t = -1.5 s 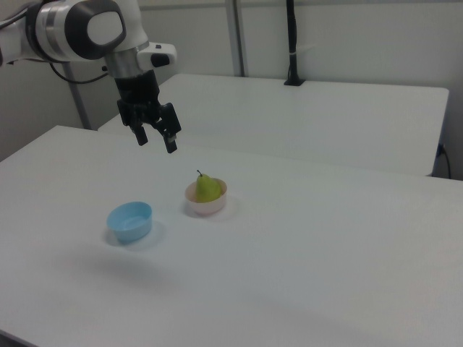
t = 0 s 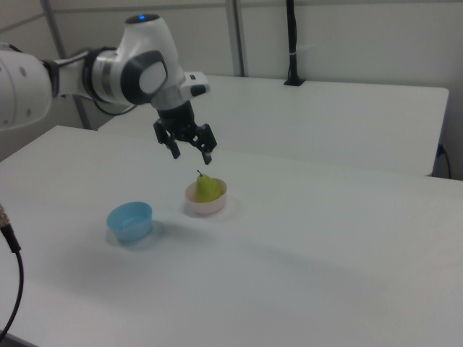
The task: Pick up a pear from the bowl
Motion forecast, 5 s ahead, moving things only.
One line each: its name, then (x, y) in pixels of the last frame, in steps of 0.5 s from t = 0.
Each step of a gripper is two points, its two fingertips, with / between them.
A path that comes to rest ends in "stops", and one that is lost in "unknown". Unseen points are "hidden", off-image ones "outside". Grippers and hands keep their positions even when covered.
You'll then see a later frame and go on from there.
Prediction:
green pear: (208, 190) (208, 190) (208, 190) (208, 190) (208, 190) (209, 177) (224, 175) (250, 184) (259, 192) (267, 200) (271, 205)
gripper: (208, 162)/(179, 157) (220, 177)/(192, 173) (217, 186)/(189, 183) (218, 191)/(194, 189) (217, 193)/(199, 191) (215, 181)/(197, 180) (228, 172)/(209, 171) (258, 187)/(239, 185) (279, 206)/(260, 204) (284, 200)/(255, 197) (250, 163)/(222, 159)

